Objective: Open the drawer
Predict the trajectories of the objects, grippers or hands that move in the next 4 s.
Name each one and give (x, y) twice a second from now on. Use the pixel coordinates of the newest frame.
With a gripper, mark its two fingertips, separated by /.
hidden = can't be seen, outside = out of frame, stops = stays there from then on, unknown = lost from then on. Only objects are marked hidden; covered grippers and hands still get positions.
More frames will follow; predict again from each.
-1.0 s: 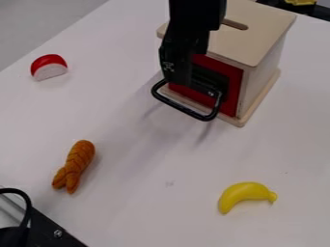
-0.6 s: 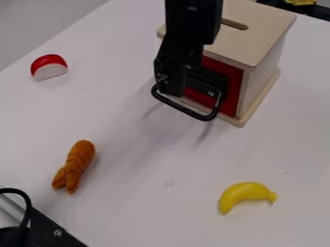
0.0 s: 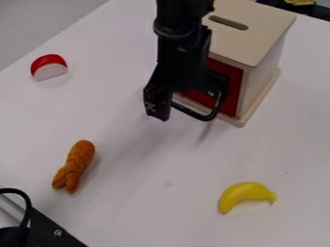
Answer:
wooden drawer with red front: (221, 61) (221, 61) (220, 61) (220, 63) (219, 64) (208, 77) (196, 90) (186, 102) (182, 106)
black robot gripper: (162, 119)/(186, 94) (171, 126)/(192, 101) (177, 132)/(195, 109) (180, 131)/(193, 113) (183, 129)/(192, 117) (170, 150)/(179, 137) (156, 170)/(165, 157) (144, 188)/(154, 173) (135, 196)/(150, 176)

